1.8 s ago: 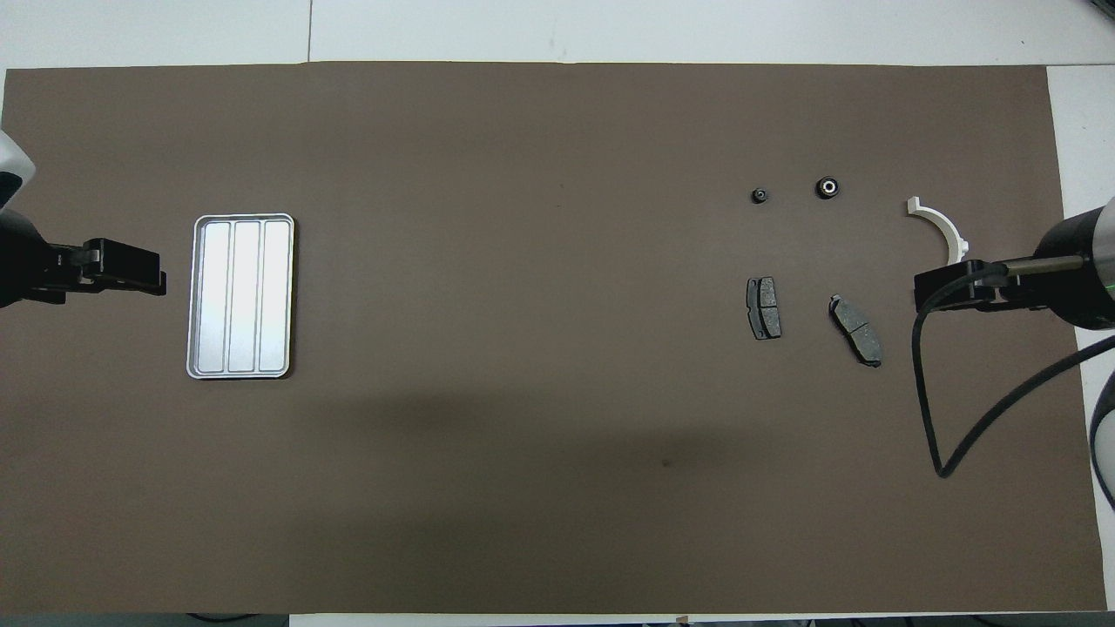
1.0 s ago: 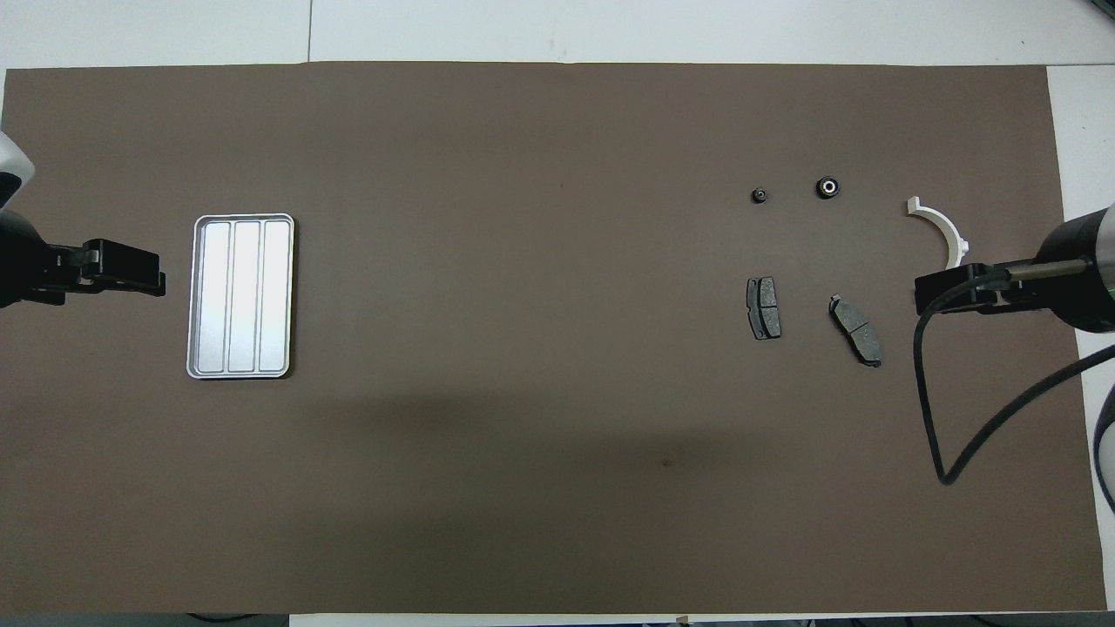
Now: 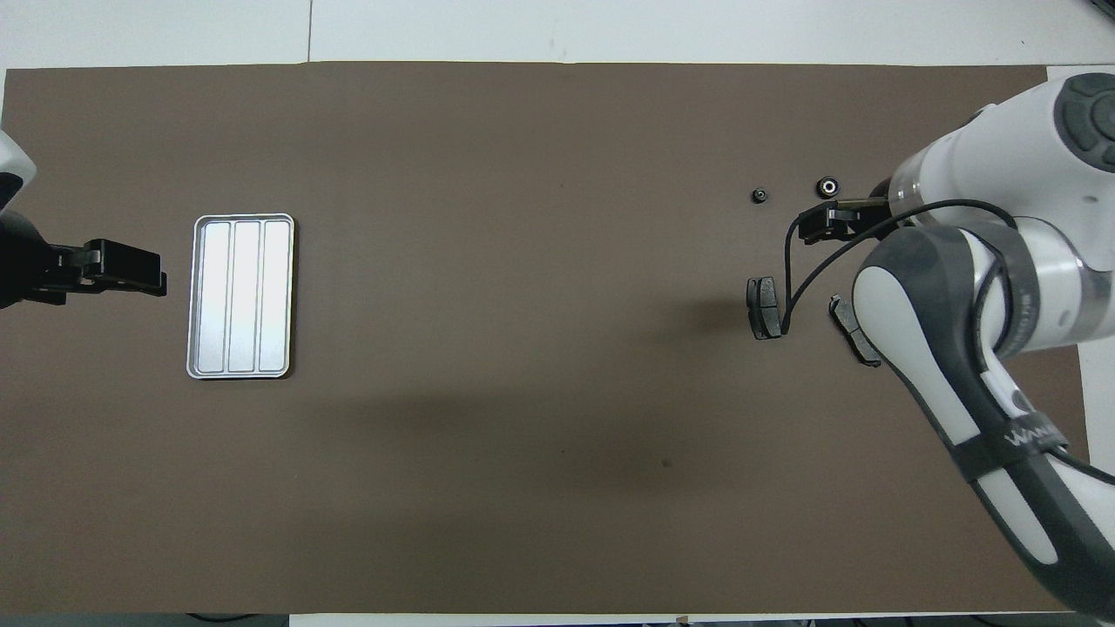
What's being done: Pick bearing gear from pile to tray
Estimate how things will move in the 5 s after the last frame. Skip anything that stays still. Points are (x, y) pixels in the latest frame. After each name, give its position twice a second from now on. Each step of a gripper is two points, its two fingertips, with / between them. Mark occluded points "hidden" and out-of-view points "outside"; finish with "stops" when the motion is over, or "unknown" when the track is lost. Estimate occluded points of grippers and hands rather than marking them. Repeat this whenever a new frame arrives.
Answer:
robot's left gripper: (154, 282)/(58, 292) (155, 284)/(59, 296) (181, 304)/(89, 314) (184, 304)/(92, 314) (185, 305)/(94, 316) (187, 303)/(96, 314) (196, 306)/(107, 318) stops
robot's right gripper: (872, 237)/(801, 233) (826, 214)/(764, 205) (792, 209)/(734, 199) (788, 202)/(736, 192) (773, 198)/(745, 190) (769, 199)/(755, 195) (789, 207)/(770, 203) (563, 292)/(547, 280) (501, 327)/(488, 316) (511, 311)/(500, 301) (524, 314)/(502, 294)

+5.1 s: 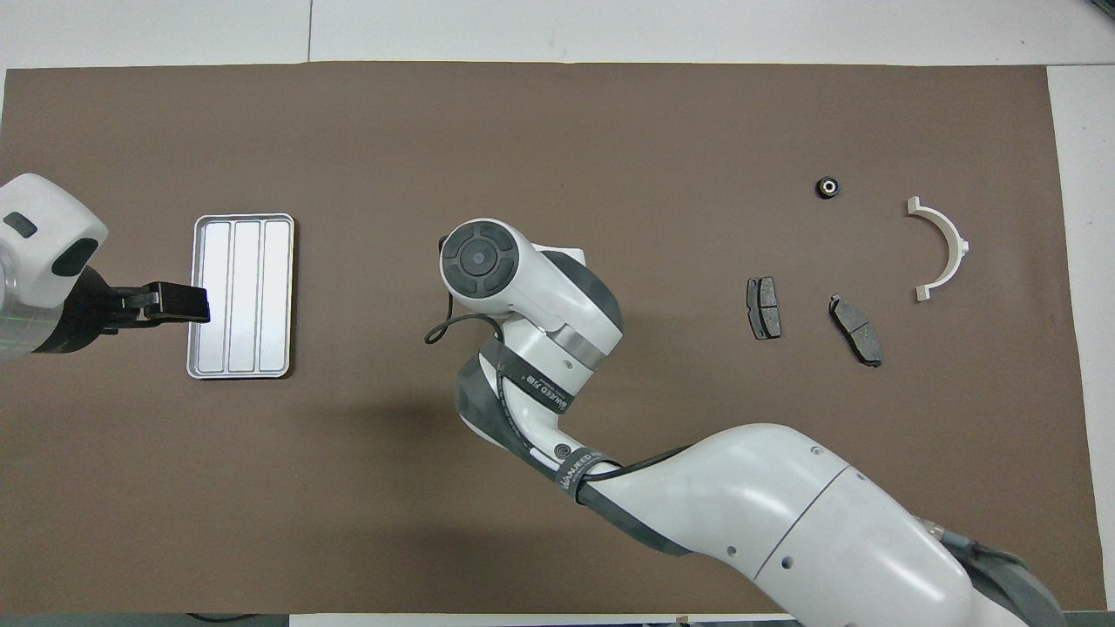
robot's left gripper: (198, 309)/(111, 322) (194, 305)/(107, 317) (238, 291)/(146, 312) (487, 289)/(412, 315) (508, 276)/(446, 298) (530, 296)/(472, 317) (528, 301)/(471, 322) (521, 298)/(465, 317) (518, 307)/(472, 323) (500, 306)/(486, 312) (365, 252)/(347, 255)
robot's right gripper: (542, 310)/(512, 283) (739, 222)/(679, 184) (874, 195)/(811, 171) (858, 199)/(801, 179) (853, 196)/(799, 177) (838, 190)/(812, 181) (836, 194)/(816, 187) (873, 207)/(848, 201) (899, 220)/(868, 213) (834, 240)/(804, 229) (747, 258)/(720, 243)

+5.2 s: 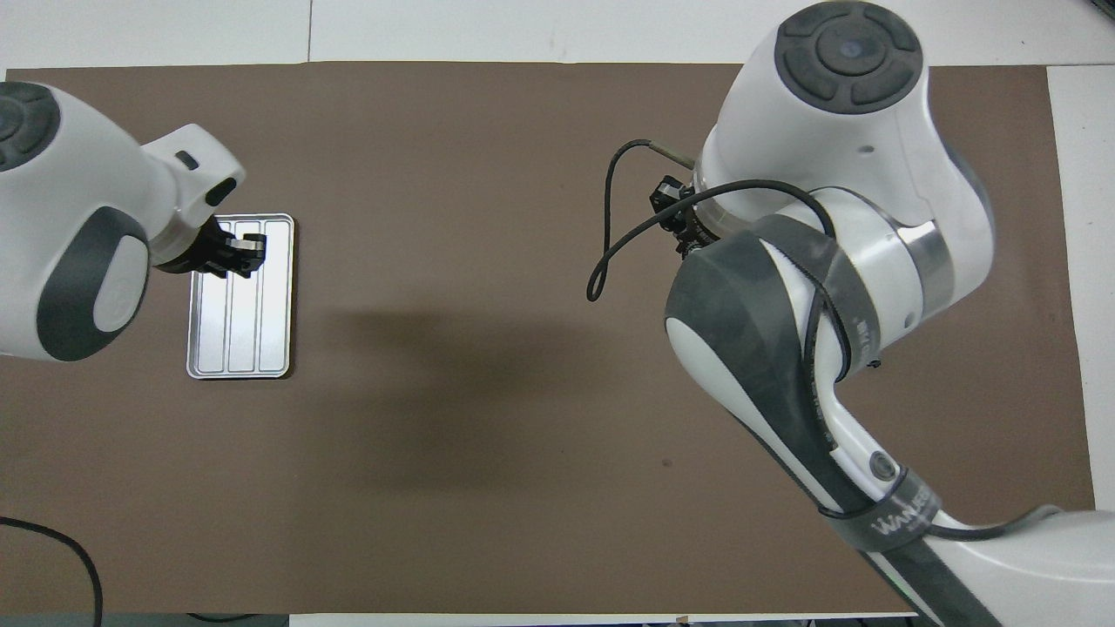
small black bearing gear: hidden (210, 306) (234, 320) (239, 322) (239, 322) (239, 322) hidden hidden (239, 322) (239, 322) hidden
robot's left gripper: (255, 263)/(236, 263) (209, 311)/(193, 310) (229, 323)/(214, 322) (238, 325)/(223, 326) (241, 325)/(225, 326) (269, 316)/(216, 317) (414, 297)/(345, 313) (502, 331)/(440, 350) (523, 321)/(465, 340) (523, 322)/(471, 340) (507, 324)/(486, 332)
robot's right gripper: (717, 262)/(691, 246) (564, 299)/(545, 280) (510, 333)/(494, 317) (514, 336)/(498, 321) (535, 326)/(505, 295) (648, 246)/(592, 206) (835, 190)/(758, 182) (918, 177)/(839, 181) (921, 173)/(842, 184) (971, 176)/(887, 190) (1053, 235)/(954, 247)

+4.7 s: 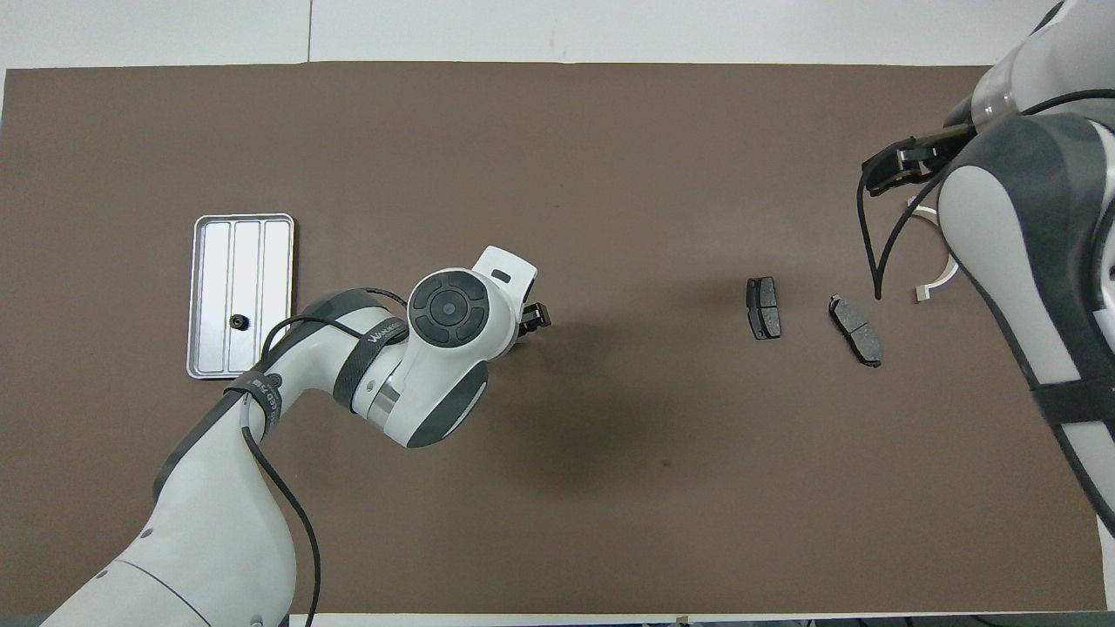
larger black bearing gear with silver centre: hidden hidden hidden (229, 246) (237, 262) (245, 273) stops
robot's left gripper: (519, 324)/(475, 338) (495, 315)/(473, 322) (325, 248)/(297, 253) (202, 238)/(175, 240) (243, 258)/(219, 260) (253, 272)/(231, 273) (256, 275)/(226, 277) (257, 268)/(198, 273) (125, 195)/(37, 215) (122, 263)/(24, 284) (152, 273)/(54, 284)
robot's right gripper: (1015, 198)/(925, 211) (1058, 272)/(955, 279) (1044, 283)/(944, 289) (1024, 287)/(926, 288) (1022, 288)/(924, 288) (1022, 288)/(924, 288) (1021, 273)/(924, 273) stops

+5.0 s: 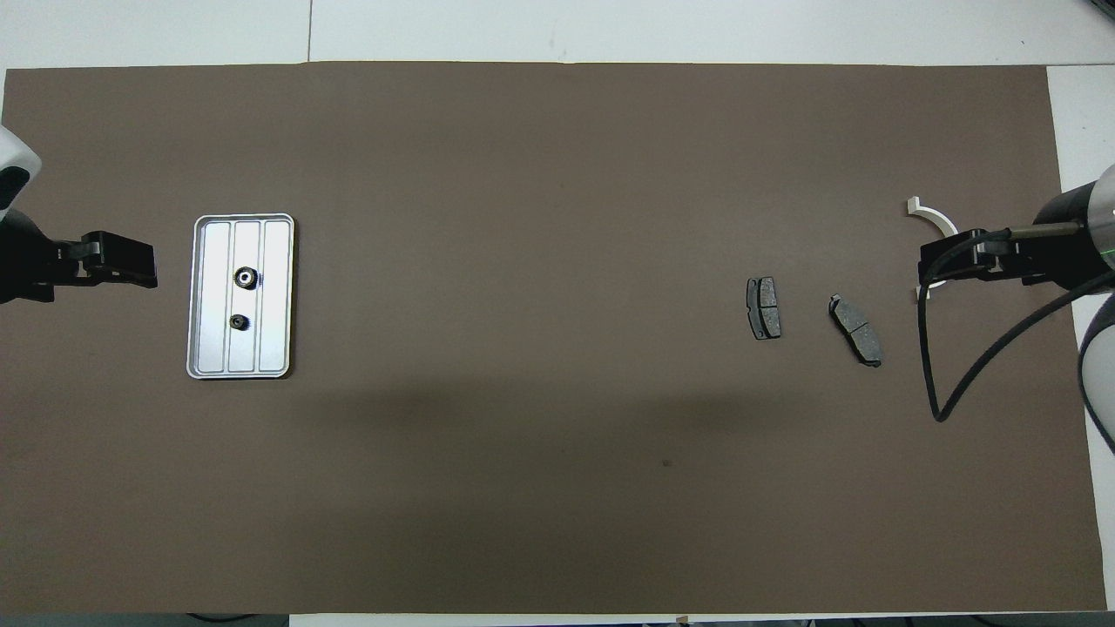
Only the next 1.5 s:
robot's left gripper: (152, 272)/(54, 284) (104, 270)/(6, 285) (125, 278)/(27, 291) (122, 285)/(24, 299)

